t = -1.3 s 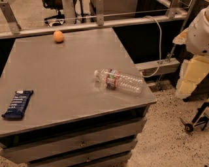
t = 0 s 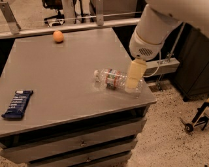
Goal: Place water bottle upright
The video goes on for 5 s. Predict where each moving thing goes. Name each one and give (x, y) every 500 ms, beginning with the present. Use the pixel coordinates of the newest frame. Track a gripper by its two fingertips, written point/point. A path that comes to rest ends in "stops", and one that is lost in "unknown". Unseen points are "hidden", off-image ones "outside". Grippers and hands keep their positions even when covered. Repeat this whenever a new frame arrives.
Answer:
clear plastic water bottle: (120, 80) (120, 80) (120, 80) (120, 80) (119, 74) (117, 63) (114, 48) (109, 37) (107, 36) (102, 35) (97, 37)
robot gripper with yellow fingers: (129, 90)/(133, 54) (119, 91)/(123, 56) (110, 92)/(114, 59) (104, 89)/(109, 68) (102, 78)/(107, 64) (102, 63)/(107, 51) (100, 46)/(105, 32) (97, 33)/(103, 19) (95, 32)/(100, 17) (92, 31)/(97, 17) (89, 33)/(94, 19)

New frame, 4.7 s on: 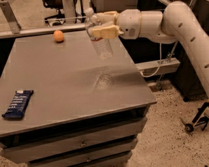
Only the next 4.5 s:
clear plastic water bottle: (99, 35) (96, 38) (96, 41) (97, 44) (99, 46) (100, 47) stops
robot gripper with yellow fingers: (89, 31)/(95, 17) (89, 34)/(93, 20) (90, 37)/(95, 24) (93, 39)/(98, 28) (95, 41)/(100, 30) (96, 42)/(102, 32) (96, 45)/(103, 32) (100, 50)/(106, 31) (111, 57)/(116, 28) (124, 52)/(127, 22)

